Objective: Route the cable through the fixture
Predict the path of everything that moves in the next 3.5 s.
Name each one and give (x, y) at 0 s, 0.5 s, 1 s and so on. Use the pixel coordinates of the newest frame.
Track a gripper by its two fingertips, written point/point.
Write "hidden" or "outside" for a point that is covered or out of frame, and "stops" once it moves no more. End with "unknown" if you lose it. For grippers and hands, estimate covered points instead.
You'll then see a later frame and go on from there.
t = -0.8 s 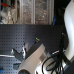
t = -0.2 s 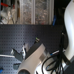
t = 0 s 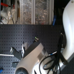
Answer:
white cable: (37, 57) (37, 55) (37, 54) (37, 53) (37, 54) (37, 54) (37, 54) (37, 54)
robot's right gripper: (30, 55)/(30, 55) (29, 53)/(29, 53) (29, 51)/(29, 50) (26, 50)/(26, 49) (23, 52)/(23, 51) (20, 53)/(20, 52) (19, 51)/(19, 50) (19, 50)/(19, 50)

